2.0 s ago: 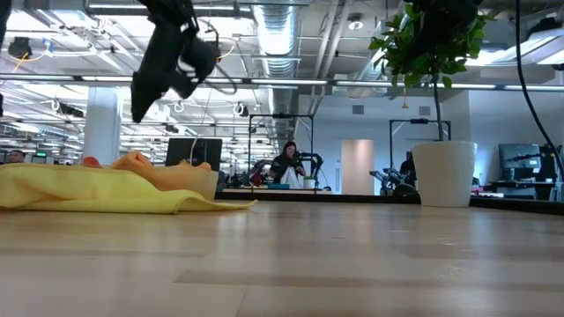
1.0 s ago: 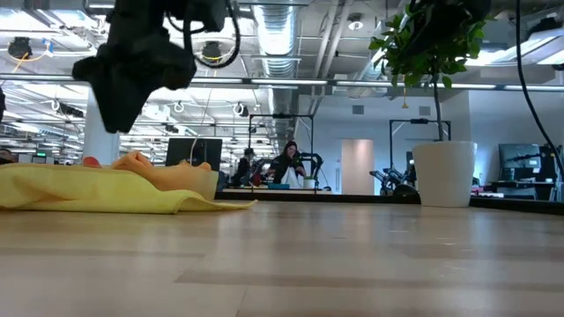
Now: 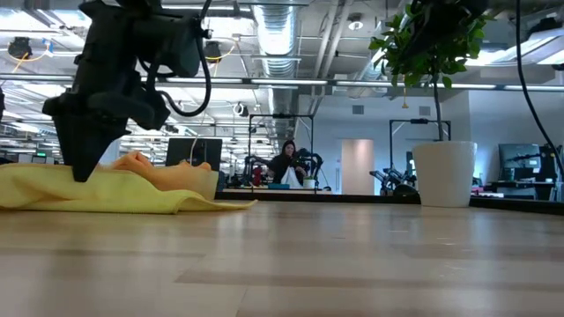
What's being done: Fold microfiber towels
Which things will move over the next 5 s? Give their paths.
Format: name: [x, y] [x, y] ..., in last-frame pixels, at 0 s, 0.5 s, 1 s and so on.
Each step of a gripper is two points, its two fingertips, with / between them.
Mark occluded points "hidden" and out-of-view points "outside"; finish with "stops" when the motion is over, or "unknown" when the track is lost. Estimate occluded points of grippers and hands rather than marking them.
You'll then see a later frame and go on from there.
yellow microfiber towel: [93, 192] [113, 178] [126, 170] [133, 167] [140, 162] [151, 148] [142, 146] [141, 145] [149, 145] [235, 136] [280, 121]
robot's left gripper: [72, 180]/[77, 182] [138, 144]/[138, 144] [150, 117]/[150, 117] [167, 112]/[167, 112] [174, 110]/[174, 110] [191, 72]/[191, 72] [152, 66]/[152, 66] [167, 65]/[167, 65] [167, 66]/[167, 66] [220, 71]/[220, 71] [259, 41]/[259, 41]
robot's right gripper: [407, 55]/[400, 60] [365, 57]/[354, 65] [291, 99]/[279, 103] [245, 120]/[231, 124] [231, 121]/[216, 122] [239, 135]/[224, 136] [253, 149]/[245, 150] [241, 141]/[234, 142] [261, 134]/[261, 134] [311, 48]/[311, 48] [338, 50]/[338, 50]

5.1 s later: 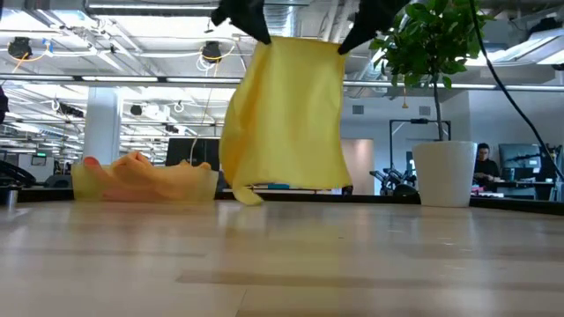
yellow microfiber towel: [285, 118] [315, 121] [340, 144] [363, 157] [382, 167] [390, 177] [392, 181] [392, 181] [390, 181] [388, 182] [376, 180]
robot's left gripper: [265, 45]/[265, 45] [285, 51]/[285, 51] [307, 97]/[307, 97] [320, 108]/[320, 108] [348, 130]/[348, 130] [322, 146]/[331, 136] [268, 144]/[280, 137] [261, 200]/[275, 204] [258, 201]/[272, 205] [249, 218]/[265, 224] [259, 213]/[275, 218]
robot's right gripper: [342, 54]/[342, 54] [367, 69]/[367, 69] [412, 102]/[412, 102] [448, 121]/[447, 121] [475, 127]/[474, 127] [482, 131]/[481, 132] [471, 133]/[470, 133] [471, 133]/[470, 133] [476, 133]/[475, 134] [476, 135]/[475, 135] [468, 129]/[468, 130]

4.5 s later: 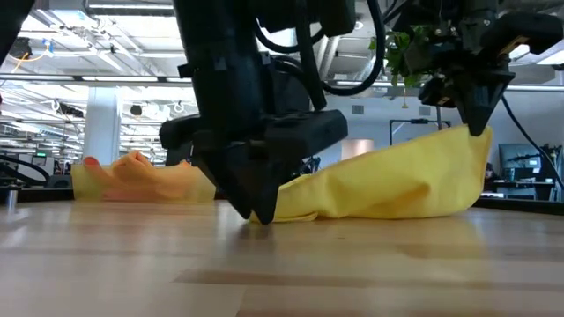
yellow microfiber towel: [388, 182] [376, 180] [365, 178] [341, 168] [317, 146] [317, 124] [327, 120] [337, 129] [357, 130] [371, 143] [371, 161]
robot's left gripper: [249, 218]/[265, 224] [259, 213]/[275, 218] [259, 219]/[260, 220] [219, 159]/[219, 159] [222, 109]/[222, 109] [242, 67]/[242, 67] [257, 33]/[257, 33] [248, 47]/[248, 47] [234, 44]/[234, 44] [206, 73]/[206, 73] [215, 91]/[215, 91]
robot's right gripper: [476, 135]/[475, 135] [468, 129]/[468, 130] [468, 130]/[467, 130] [439, 121]/[438, 121] [392, 84]/[392, 83] [397, 44]/[397, 44] [392, 30]/[393, 30] [426, 67]/[426, 67] [488, 81]/[487, 82] outside/[562, 96] [537, 135]/[535, 136]

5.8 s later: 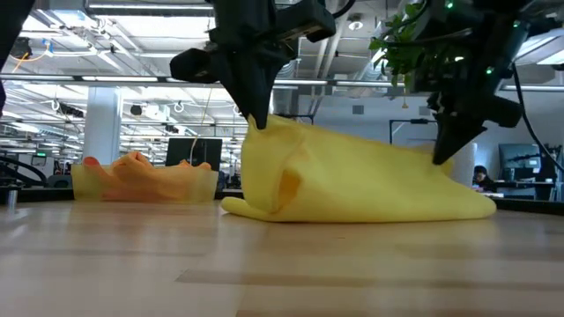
yellow microfiber towel: [345, 180] [351, 194] [345, 204] stops
robot's left gripper: [256, 129]/[256, 129] [258, 134]/[265, 133] [241, 138]/[263, 136] [276, 125]/[289, 117] [246, 164]/[257, 163] [245, 160]/[273, 150] [203, 96]/[226, 88] [150, 127]/[174, 119] [241, 186]/[265, 167] [222, 203]/[249, 187] [240, 217]/[264, 202]
robot's right gripper: [436, 162]/[436, 162] [427, 168]/[426, 167] [423, 159]/[417, 155] [474, 150]/[450, 157] [467, 147]/[445, 154] [464, 146]/[442, 154] [465, 146]/[443, 154] [465, 146]/[443, 154] [458, 148]/[439, 155] [457, 148]/[438, 155] [449, 147]/[432, 154]

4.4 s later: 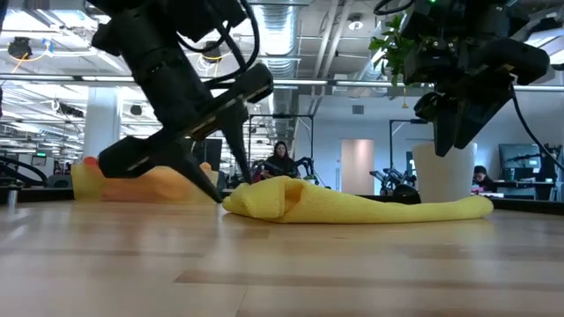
yellow microfiber towel: [345, 204] [347, 204] [356, 202] [370, 181] [395, 183] [427, 192] [428, 187] [429, 185] [430, 192] [432, 199] [432, 199]
robot's left gripper: [227, 200]/[254, 183] [237, 214]/[261, 199] [272, 197]/[274, 195] [328, 131]/[329, 131] [385, 137]/[385, 137] [431, 157]/[431, 157] [436, 144]/[436, 144] [429, 148]/[430, 147] [413, 157]/[423, 143] [352, 155]/[366, 146] [347, 182]/[363, 173]
robot's right gripper: [457, 147]/[438, 155] [451, 146]/[433, 153] [448, 147]/[433, 154] [437, 124]/[426, 130] [433, 107]/[424, 113] [443, 96]/[434, 103] stops

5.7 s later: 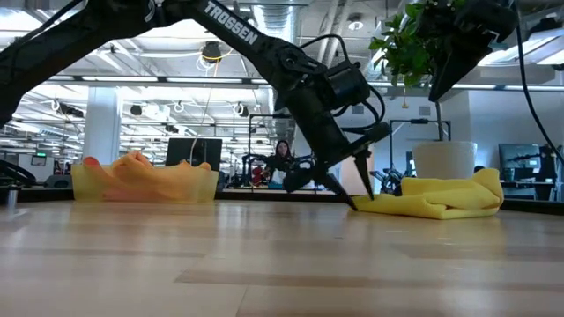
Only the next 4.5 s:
yellow microfiber towel: [432, 199] [427, 199] [421, 198] [328, 195] [229, 185] [213, 172] [201, 162] [177, 158] [163, 159] [161, 163]
robot's left gripper: [359, 206]/[374, 198] [363, 214]/[377, 207] [348, 210]/[348, 210] [276, 180]/[276, 180] [220, 158]/[220, 158] [188, 132]/[188, 132] [177, 133]/[177, 133] [156, 130]/[156, 130] [127, 133]/[127, 133] [122, 128]/[125, 132]
robot's right gripper: [440, 93]/[432, 100] [438, 93]/[430, 100] [437, 93]/[430, 100] [421, 87]/[416, 94] [395, 82]/[395, 89] [376, 90]/[376, 94] [377, 92]/[377, 96] [377, 95]/[378, 99] [370, 90]/[372, 94] [370, 90]/[372, 94]

